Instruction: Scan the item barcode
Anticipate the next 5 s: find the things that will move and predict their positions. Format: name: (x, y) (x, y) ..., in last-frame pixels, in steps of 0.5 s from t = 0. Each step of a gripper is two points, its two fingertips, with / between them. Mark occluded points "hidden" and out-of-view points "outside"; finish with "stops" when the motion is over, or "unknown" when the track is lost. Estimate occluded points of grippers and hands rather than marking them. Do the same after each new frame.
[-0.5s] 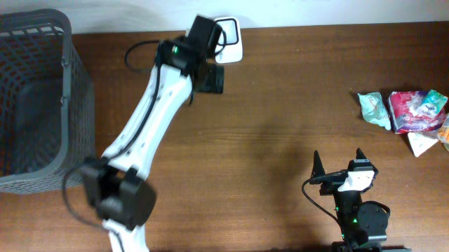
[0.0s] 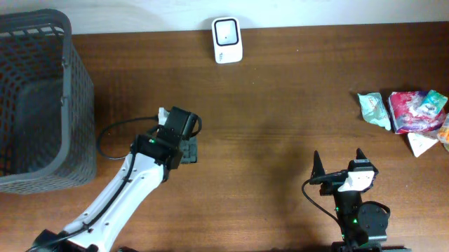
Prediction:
robot's left gripper: (148, 149)/(183, 149) (150, 140)/(186, 137) (145, 158)/(180, 156) (131, 165)/(163, 160) (117, 162)/(153, 159) (105, 163)/(143, 158) (105, 162)/(143, 158) (106, 162)/(144, 158) (106, 162)/(144, 158) (111, 161)/(149, 159) (110, 161)/(148, 159)

